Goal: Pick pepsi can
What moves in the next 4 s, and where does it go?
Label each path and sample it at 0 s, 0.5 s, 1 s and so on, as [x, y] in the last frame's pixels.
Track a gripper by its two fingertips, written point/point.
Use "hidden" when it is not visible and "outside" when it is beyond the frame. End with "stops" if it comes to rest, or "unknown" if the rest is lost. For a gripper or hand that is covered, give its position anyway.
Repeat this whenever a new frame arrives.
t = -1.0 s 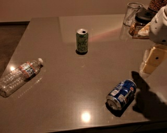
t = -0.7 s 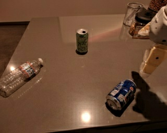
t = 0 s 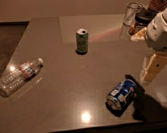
blue pepsi can: [121, 95] [121, 95] [121, 95] [121, 94] [121, 94] [120, 93] [120, 92] [118, 81] [115, 65]
robot gripper: [131, 39]/[144, 84] [123, 49]/[142, 94] [115, 58]/[140, 105] [110, 67]/[136, 111] [110, 74]/[131, 107] [111, 81]/[126, 104] [111, 84]/[122, 101] [109, 72]/[119, 89] [106, 56]/[116, 72]

